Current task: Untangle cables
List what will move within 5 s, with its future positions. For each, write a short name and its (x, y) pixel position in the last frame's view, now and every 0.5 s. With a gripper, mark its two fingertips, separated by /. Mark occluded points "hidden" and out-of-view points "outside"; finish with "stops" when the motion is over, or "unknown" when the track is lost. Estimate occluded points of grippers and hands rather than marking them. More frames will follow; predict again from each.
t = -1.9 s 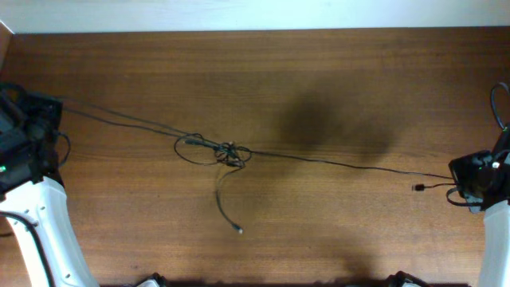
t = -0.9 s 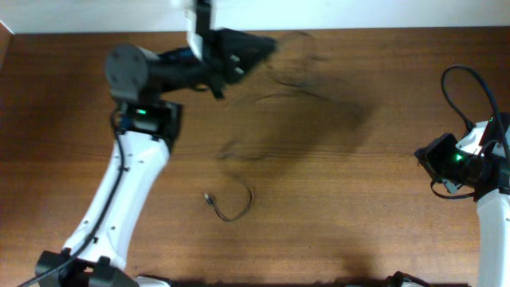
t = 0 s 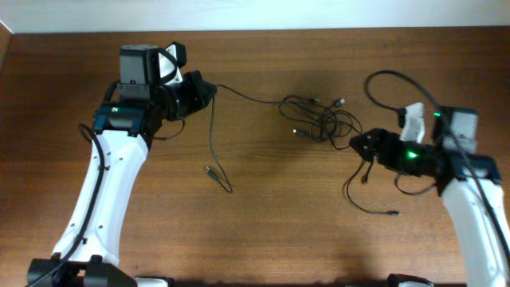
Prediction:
thick black cable: (231, 129) (171, 120) (112, 112) (119, 114) (104, 151) (104, 147) (107, 165) stops
coiled black cable with small plugs: (335, 134) (353, 146) (371, 157) (328, 165) (312, 166) (312, 166) (312, 166) (312, 166) (312, 166) (326, 129) (335, 124)
thin black USB cable: (331, 132) (350, 146) (368, 160) (322, 170) (305, 170) (305, 170) (305, 170) (305, 170) (305, 170) (325, 145) (330, 148)
robot's left gripper: (215, 89)/(215, 89) (187, 54)/(187, 54) (54, 51)/(54, 51) (108, 65)/(108, 65) (42, 161)/(42, 161) (63, 137)/(73, 100) (128, 80)/(156, 59) (161, 100)/(198, 86) (165, 117)/(199, 100) (223, 110)/(257, 104) (298, 116)/(321, 124)
robot's right gripper: (351, 141)/(374, 151) (352, 144)/(352, 144) (449, 177)/(449, 177) (378, 164)/(378, 164) (351, 161)/(359, 165) (339, 155)/(370, 171) (348, 160)/(362, 167) (342, 157)/(364, 171) (329, 158)/(330, 158) (338, 86)/(338, 86) (333, 80)/(333, 80)

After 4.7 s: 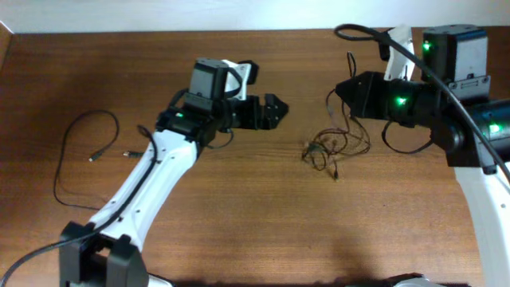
coiled black cable with small plugs: (339, 128) (333, 121) (328, 114) (306, 113) (228, 103) (151, 86) (149, 87) (148, 88) (147, 88) (147, 88) (110, 78)
thin black USB cable: (333, 147) (328, 149) (322, 150) (315, 147) (293, 135) hidden hidden (267, 130) (265, 128) stops
robot's left gripper: (257, 107)/(288, 109) (306, 120)/(331, 130) (305, 102)/(332, 116) (321, 102)/(321, 102) (155, 34)/(155, 34) (173, 1)/(173, 1) (223, 51)/(223, 51) (250, 130)/(253, 132) (209, 87)/(245, 90) (187, 104)/(187, 104) (102, 87)/(103, 86)
robot's right gripper: (339, 89)/(339, 89) (330, 67)/(330, 67) (325, 63)/(325, 63) (326, 78)/(328, 78) (336, 112)/(379, 121) (298, 116)/(339, 122) (344, 121)/(386, 133) (343, 120)/(385, 131) (343, 121)/(385, 131) (342, 117)/(383, 128) (341, 115)/(383, 127)

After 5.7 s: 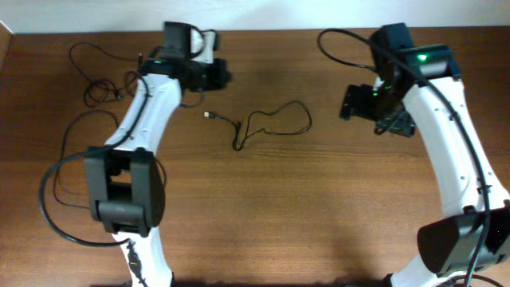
thin black USB cable: (262, 126) (263, 126) (262, 124) (230, 105) (202, 101) (191, 100) stops
robot's left gripper: (233, 76)/(234, 76) (231, 103)/(259, 120) (255, 134)/(267, 145) (186, 102)/(186, 102) (205, 101)/(222, 101) (122, 43)/(172, 39) (111, 73)/(165, 70) (117, 104)/(169, 101) (118, 114)/(170, 110) stops
robot's right gripper: (350, 116)/(392, 129) (390, 120)/(433, 137) (390, 120)/(432, 137) (389, 121)/(431, 138) (385, 119)/(426, 137) (402, 110)/(448, 130) (436, 170)/(492, 194) (441, 175)/(498, 200) (432, 188)/(488, 211) (422, 216)/(472, 232) (392, 169)/(433, 177)

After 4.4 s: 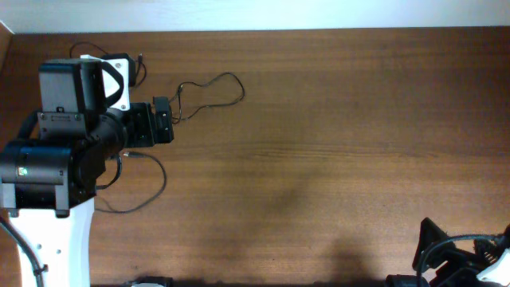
robot's left gripper: (118, 114)/(170, 110) (118, 114)/(170, 110) (119, 114)/(170, 110) (119, 114)/(170, 110) (119, 114)/(170, 110) (119, 114)/(170, 110) (119, 114)/(170, 110) (119, 114)/(170, 110) (119, 114)/(170, 110) (104, 131)/(160, 130) (106, 220)/(161, 220)
robot's right gripper: (426, 219)/(477, 237) (400, 173)/(444, 183) (382, 167)/(420, 169) (394, 166)/(432, 172) (393, 162)/(429, 168) (386, 166)/(421, 174) (382, 169)/(420, 175) stops

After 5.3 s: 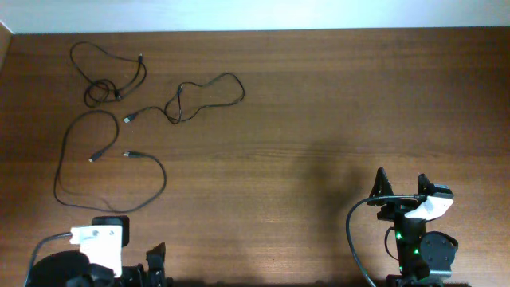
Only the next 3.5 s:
robot's left gripper: (110, 244)/(164, 243) (115, 239)/(167, 241) (124, 195)/(172, 195) (140, 174)/(184, 175) stops

